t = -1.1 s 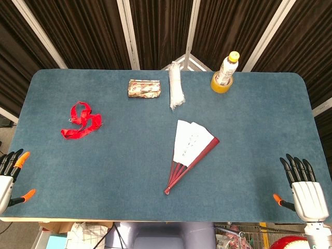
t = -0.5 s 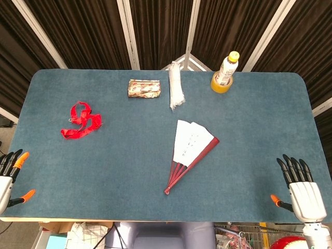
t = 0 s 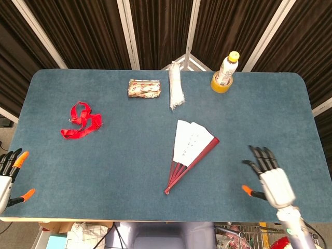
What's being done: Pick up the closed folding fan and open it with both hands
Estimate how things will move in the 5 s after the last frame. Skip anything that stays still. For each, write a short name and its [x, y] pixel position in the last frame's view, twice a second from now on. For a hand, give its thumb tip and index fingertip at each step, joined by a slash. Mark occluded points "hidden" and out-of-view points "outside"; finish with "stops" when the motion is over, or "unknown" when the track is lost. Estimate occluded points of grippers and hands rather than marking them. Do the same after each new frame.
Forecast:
white and red folding fan: [190, 149] [190, 149] [190, 149] [190, 149] [190, 149] [191, 151] [191, 151] [187, 147] [179, 141] [168, 140] [162, 141]
left robot hand: [34, 189]/[28, 152] [35, 189]/[29, 152] [35, 189]/[29, 151] [35, 188]/[28, 150] [35, 187]/[28, 150] [35, 187]/[28, 149] [36, 187]/[29, 150] [37, 184]/[31, 147] [52, 166]/[50, 128] [84, 144]/[87, 109] [112, 139]/[120, 109]
right robot hand: [242, 186]/[242, 161] [214, 184]/[209, 166] [198, 180]/[195, 164] [192, 178]/[190, 165] [187, 178]/[185, 167] [185, 179]/[183, 172] [186, 174]/[185, 169] [183, 154]/[185, 150] [175, 136]/[180, 134] [163, 135]/[168, 133] [156, 136]/[162, 134]

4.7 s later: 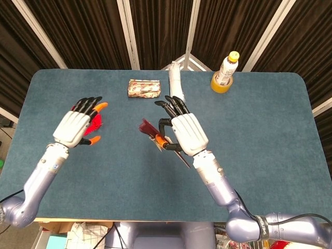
white and red folding fan: [162, 141] [161, 141] [161, 141] [162, 143] [168, 132] [179, 127] [185, 132] [192, 138] [202, 149] [210, 162] [210, 162]
left robot hand: [100, 137]/[107, 104] [123, 140]/[131, 114] [142, 144]/[149, 124] [146, 146]/[150, 130] [125, 140]/[127, 131] [107, 137]/[108, 129] [106, 137]/[106, 130] [109, 142]/[110, 135] [105, 148]/[105, 143] [96, 157]/[100, 140] [81, 161]/[84, 125]
right robot hand: [157, 136]/[162, 134] [155, 136]/[161, 134] [154, 137]/[161, 135] [157, 137]/[163, 134] [177, 138]/[181, 131] [203, 139]/[206, 133] [215, 141]/[220, 136] [224, 146]/[228, 142] [231, 163]/[232, 157] [239, 182]/[224, 144] [250, 184]/[232, 152]

